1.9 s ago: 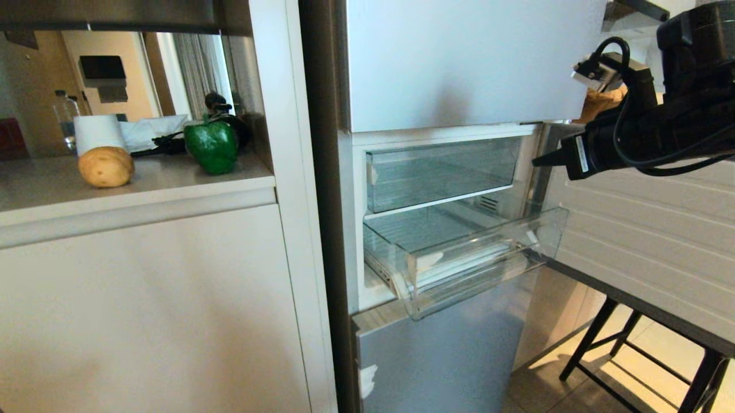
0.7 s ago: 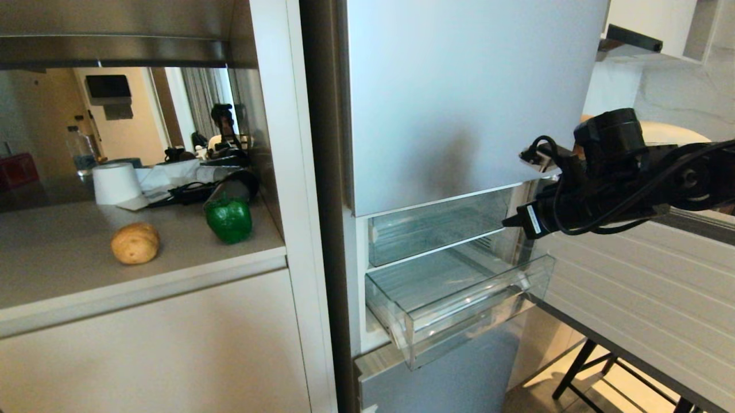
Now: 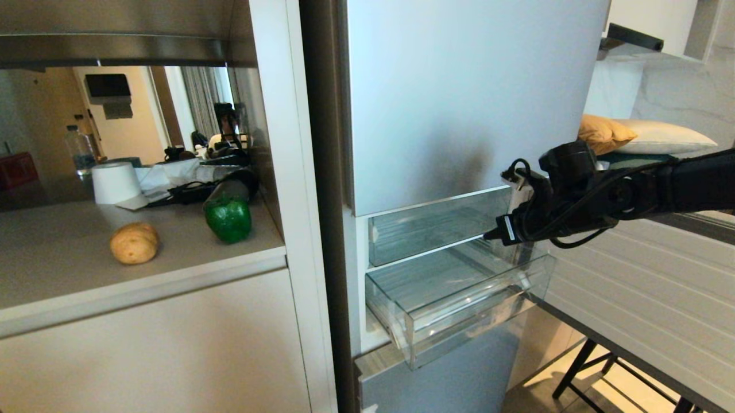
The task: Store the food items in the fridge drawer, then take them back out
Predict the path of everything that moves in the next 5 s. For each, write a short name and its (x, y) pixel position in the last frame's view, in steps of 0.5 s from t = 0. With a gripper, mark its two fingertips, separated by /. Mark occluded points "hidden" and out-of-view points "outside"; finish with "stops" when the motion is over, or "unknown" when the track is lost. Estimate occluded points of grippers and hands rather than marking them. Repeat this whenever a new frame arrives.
clear plastic fridge drawer: (452, 298) (452, 298) (452, 298) (452, 298) (452, 298) (461, 308) (466, 313) (469, 316) (471, 318) stops
robot's right gripper: (490, 235)/(490, 235) (487, 244)/(488, 244) (502, 252)/(502, 252) (499, 254)/(499, 254) (498, 265)/(499, 265) (506, 276)/(506, 276) (517, 283)/(518, 283) (527, 290)/(528, 290) (535, 301)/(536, 301) (531, 285)/(532, 285) (532, 285)/(533, 285)

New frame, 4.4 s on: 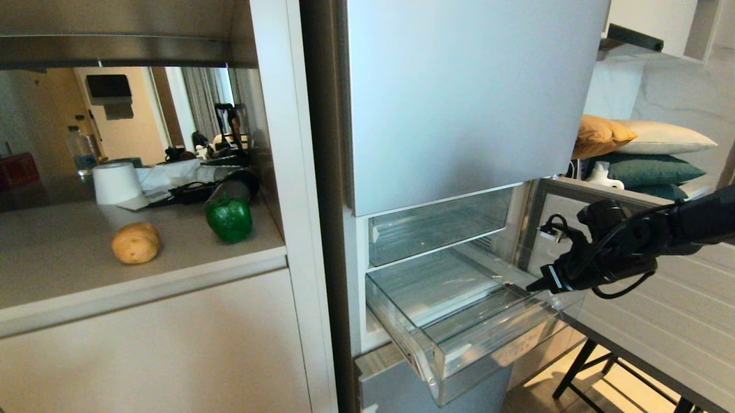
robot's right gripper: (533, 290)/(534, 290) (531, 282)/(532, 282) (537, 290)/(538, 290) (546, 289)/(547, 289) (556, 275)/(556, 275) (569, 270)/(570, 270) (571, 277)/(572, 277) (579, 278)/(580, 278) (581, 272)/(582, 272) (566, 261)/(566, 261) (548, 270)/(548, 270)

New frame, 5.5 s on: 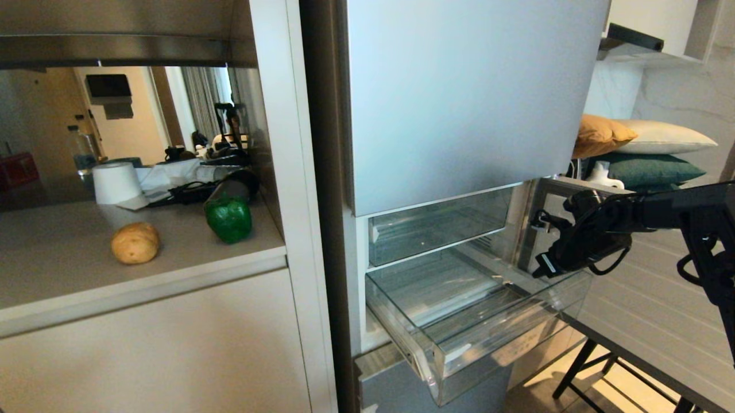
robot's right gripper: (539, 276)/(540, 276) (536, 284)/(537, 284) (535, 290)/(536, 290) (544, 295)/(545, 295) (551, 296)/(551, 295) (540, 274)/(541, 274) (555, 267)/(556, 267) (603, 281)/(604, 281) (707, 299)/(708, 299) outside outside

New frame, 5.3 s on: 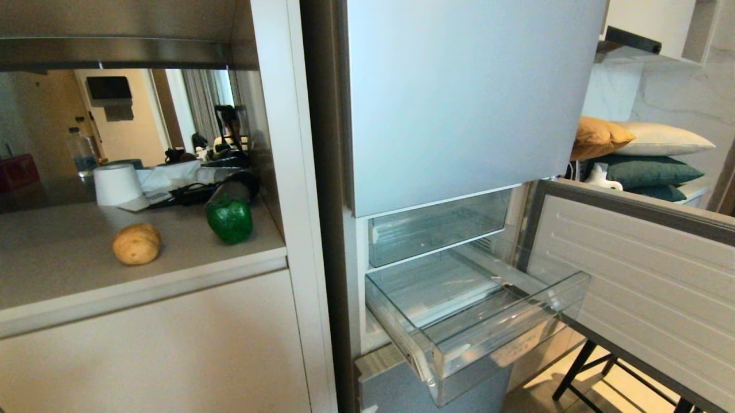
clear plastic fridge drawer: (475, 322) (545, 343) (614, 363) (640, 371) (658, 378) (668, 381) stops
green bell pepper: (229, 219) (297, 213) (365, 207) (390, 206) (407, 206) (417, 206) stops
robot's right gripper: outside outside outside outside outside (726, 349)/(727, 348) (579, 273)/(580, 272) (500, 240)/(516, 233) (439, 215)/(486, 204) (422, 213)/(479, 198) (402, 206)/(460, 197)

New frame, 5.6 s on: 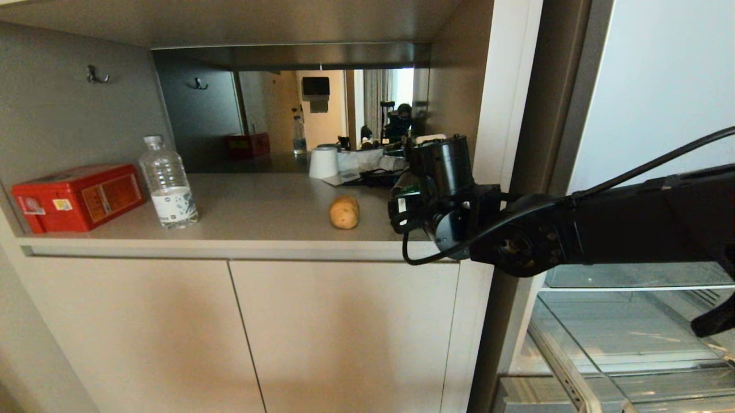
green bell pepper: (417, 206) (417, 206) (417, 206) (417, 206) (417, 206) (415, 206) (412, 206) (412, 202) (432, 232) (527, 305) (627, 342)
robot's right gripper: (401, 199)/(457, 193) (399, 196)/(454, 191) (395, 199)/(448, 195) (395, 202)/(447, 198) (395, 202)/(446, 199) (395, 205)/(445, 202) (406, 206)/(438, 205) (407, 202)/(439, 200) (409, 233)/(448, 225) (506, 327)/(550, 309) (626, 355)/(678, 350)

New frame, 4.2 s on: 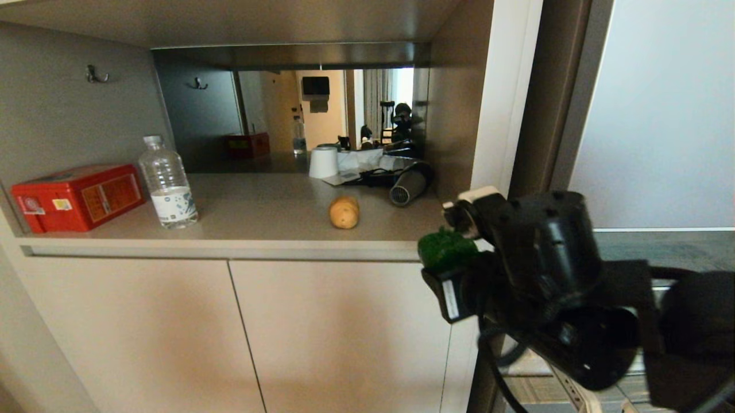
green bell pepper: (448, 257) (579, 338) (656, 341) (669, 319) (652, 322) (644, 328) (663, 331) (676, 342) stops
robot's right gripper: (435, 266)/(477, 253) (562, 351)/(608, 335) (649, 350)/(702, 352) (658, 312)/(705, 324) (639, 317)/(681, 330) (633, 328)/(673, 343) (653, 327)/(691, 343) (669, 341)/(705, 357) (672, 348)/(709, 364) (675, 348)/(713, 366) (669, 347)/(720, 370)

